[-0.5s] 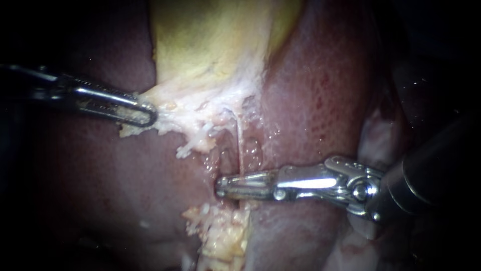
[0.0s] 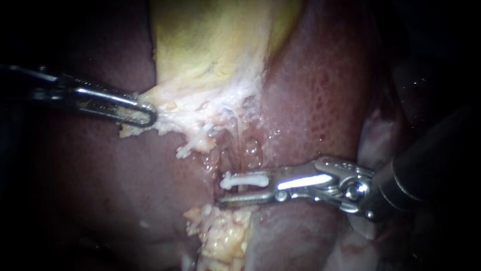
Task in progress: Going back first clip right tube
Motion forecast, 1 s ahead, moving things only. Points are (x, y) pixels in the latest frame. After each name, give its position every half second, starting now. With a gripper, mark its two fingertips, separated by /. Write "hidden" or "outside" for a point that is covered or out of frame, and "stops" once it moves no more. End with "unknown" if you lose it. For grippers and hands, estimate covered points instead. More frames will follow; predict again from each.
right gripper: (223, 176)/(217, 202) (228, 158)/(223, 191) (258, 149)/(256, 189)

